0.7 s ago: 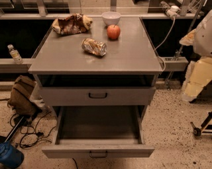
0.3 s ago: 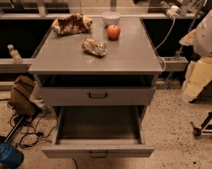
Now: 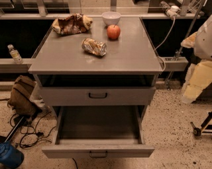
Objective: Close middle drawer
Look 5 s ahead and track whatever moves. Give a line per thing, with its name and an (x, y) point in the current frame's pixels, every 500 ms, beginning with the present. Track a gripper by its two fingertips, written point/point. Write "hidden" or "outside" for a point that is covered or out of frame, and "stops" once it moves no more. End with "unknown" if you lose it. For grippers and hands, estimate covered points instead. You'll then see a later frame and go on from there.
robot gripper: (181, 44)/(185, 102) (181, 52)/(182, 108) (172, 69)/(171, 121) (158, 97)/(153, 142) (153, 106)/(146, 149) (151, 110)/(143, 153) (141, 126)/(135, 163) (132, 140)/(129, 168) (129, 146)/(125, 168) (127, 149)/(124, 168) (125, 155)/(121, 168)

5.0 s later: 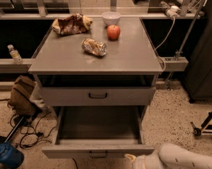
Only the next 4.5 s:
gray drawer with black handle: (99, 130) (99, 127) (99, 116) (99, 114) (99, 112) (100, 108) (100, 105) stops
robot gripper: (125, 155)/(121, 168) (122, 149)/(117, 168) (119, 137)/(112, 168) (118, 133)/(111, 166) (117, 129)/(111, 162) (116, 124)/(110, 155) (116, 121)/(110, 150) (118, 120)/(112, 150) (132, 124)/(121, 153) (149, 127)/(132, 157)

